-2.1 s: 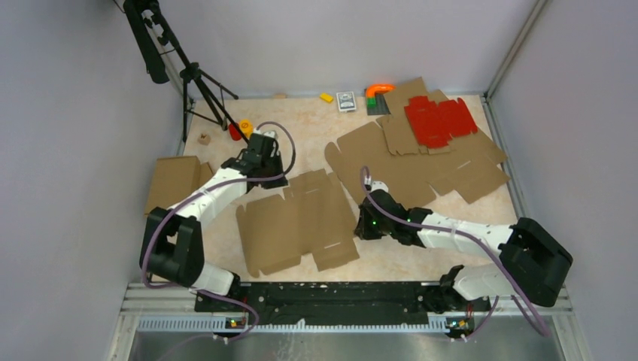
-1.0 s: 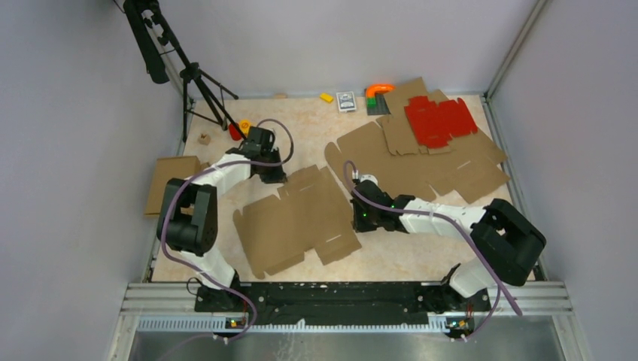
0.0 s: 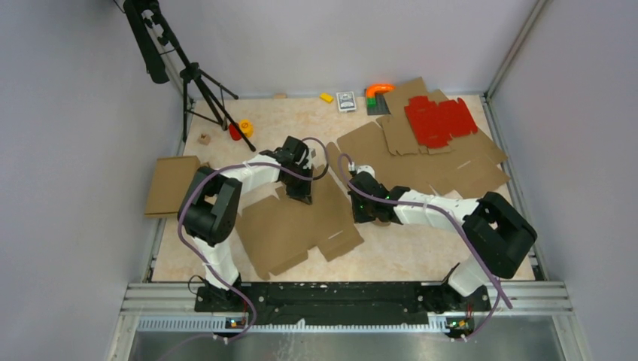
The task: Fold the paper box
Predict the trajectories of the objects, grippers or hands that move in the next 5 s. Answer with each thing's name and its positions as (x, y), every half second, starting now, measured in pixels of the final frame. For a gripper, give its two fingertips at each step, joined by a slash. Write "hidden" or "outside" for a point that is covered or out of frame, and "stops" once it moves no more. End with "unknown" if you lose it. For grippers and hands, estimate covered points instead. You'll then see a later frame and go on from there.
robot's left gripper: (311, 202)/(311, 202) (312, 202)/(312, 202) (313, 202)/(313, 202) (320, 168)/(322, 168) (323, 160)/(323, 160) (327, 165)/(327, 165) (329, 178)/(329, 178) (332, 184)/(332, 184) stops
robot's right gripper: (356, 216)/(356, 216) (355, 213)/(355, 213) (355, 217)/(356, 217) (355, 218)/(355, 217) (353, 218)/(353, 218) (350, 221)/(350, 221) (349, 222)/(349, 222) (349, 222)/(349, 222) (349, 222)/(350, 222) (348, 211)/(348, 211) (336, 188)/(336, 188)

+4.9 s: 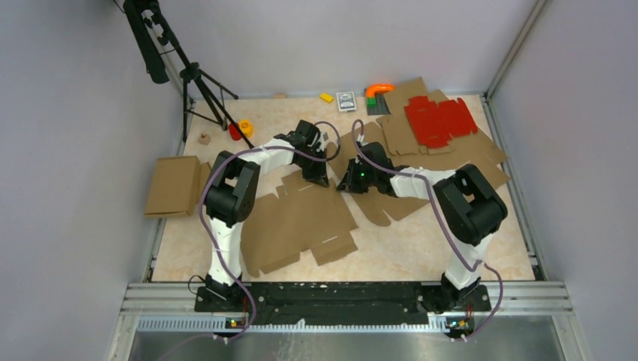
robot's left gripper: (327, 184)/(327, 184) (328, 185)/(328, 185) (326, 183)/(326, 183) (267, 169)/(272, 167) (270, 192)/(284, 189) (280, 193)/(287, 191) (287, 187)/(292, 185) (283, 190)/(291, 187) (276, 192)/(285, 188) (283, 190)/(284, 190) (283, 192)/(284, 191)

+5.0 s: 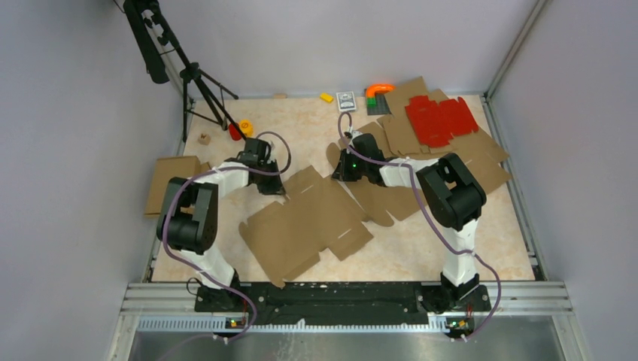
brown cardboard box blank: (304, 223) (304, 224) (305, 224) (306, 225) (307, 225) (307, 225) (307, 225) (307, 225) (307, 225) (309, 227) (314, 232)
robot's left gripper: (283, 192)/(284, 191) (285, 190)/(285, 190) (284, 197)/(284, 197) (289, 202)/(289, 202) (293, 198)/(293, 198) (290, 206)/(290, 206) (291, 213)/(291, 213) (260, 184)/(288, 189) (276, 195)/(294, 195) (286, 197)/(291, 197) (289, 199)/(289, 199)

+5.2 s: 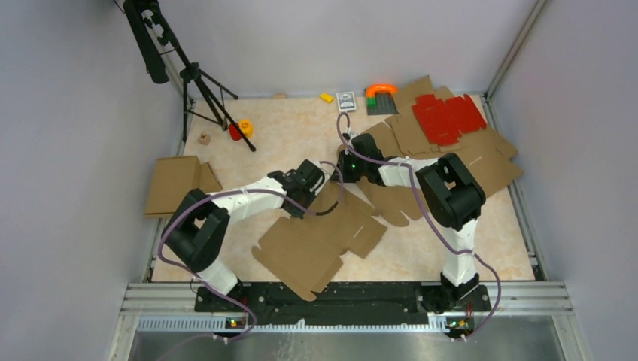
robot's left gripper: (295, 212)/(295, 212) (296, 216)/(296, 216) (300, 220)/(302, 224) (303, 226)/(304, 227) (301, 225)/(303, 226) (300, 210)/(301, 211) (298, 211)/(298, 211) (296, 219)/(296, 219) (296, 209)/(296, 209) (297, 212)/(297, 212) (275, 216)/(289, 215)

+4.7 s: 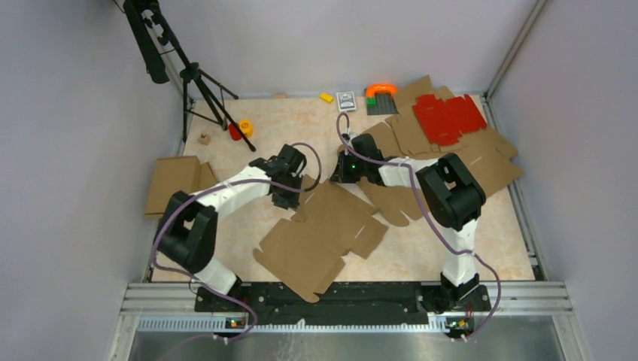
brown cardboard box blank: (318, 235) (318, 234) (320, 231) (322, 226) (322, 218) (316, 213) (308, 211) (309, 212) (309, 214) stops
robot's left gripper: (289, 207)/(295, 208) (263, 248)/(288, 236) (260, 274)/(279, 253) (274, 252)/(275, 251) (269, 230)/(269, 230) (260, 217)/(260, 217) (248, 209)/(248, 209) (251, 198)/(251, 198) (255, 207)/(265, 202) (249, 238)/(266, 226) (251, 242)/(266, 232)
robot's right gripper: (332, 180)/(332, 180) (335, 180)/(335, 180) (336, 181)/(338, 181) (336, 181)/(340, 181) (333, 181)/(341, 181) (332, 185)/(343, 183) (339, 178)/(356, 174) (341, 184)/(357, 182) (339, 180)/(350, 180) (342, 184)/(347, 184) (341, 186)/(344, 186)

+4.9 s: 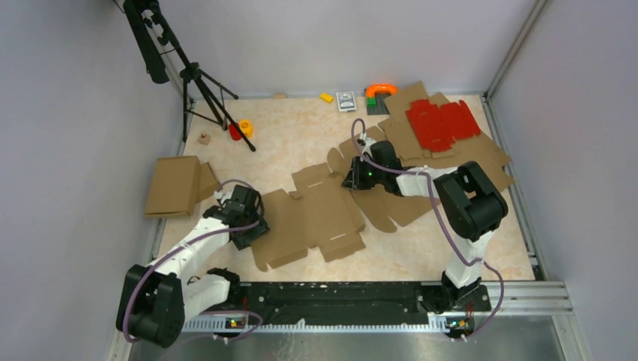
brown cardboard box blank: (305, 216) (305, 215) (311, 203) (319, 209) (323, 207) (320, 200) (317, 194) (314, 185) (316, 182) stops
robot's left gripper: (251, 242)/(265, 232) (250, 240)/(266, 230) (251, 222)/(273, 209) (260, 226)/(281, 215) (277, 217)/(280, 216) (277, 196)/(277, 196) (282, 185)/(282, 185) (280, 181)/(280, 181) (287, 185)/(287, 185) (291, 193)/(291, 193) (290, 201)/(290, 201)
robot's right gripper: (342, 185)/(344, 185) (342, 188)/(342, 188) (347, 171)/(347, 171) (354, 178)/(355, 178) (355, 176)/(355, 176) (355, 177)/(356, 177) (351, 172)/(351, 172) (350, 164)/(350, 164) (344, 156)/(345, 156) (346, 164)/(347, 164) (345, 177)/(350, 177)

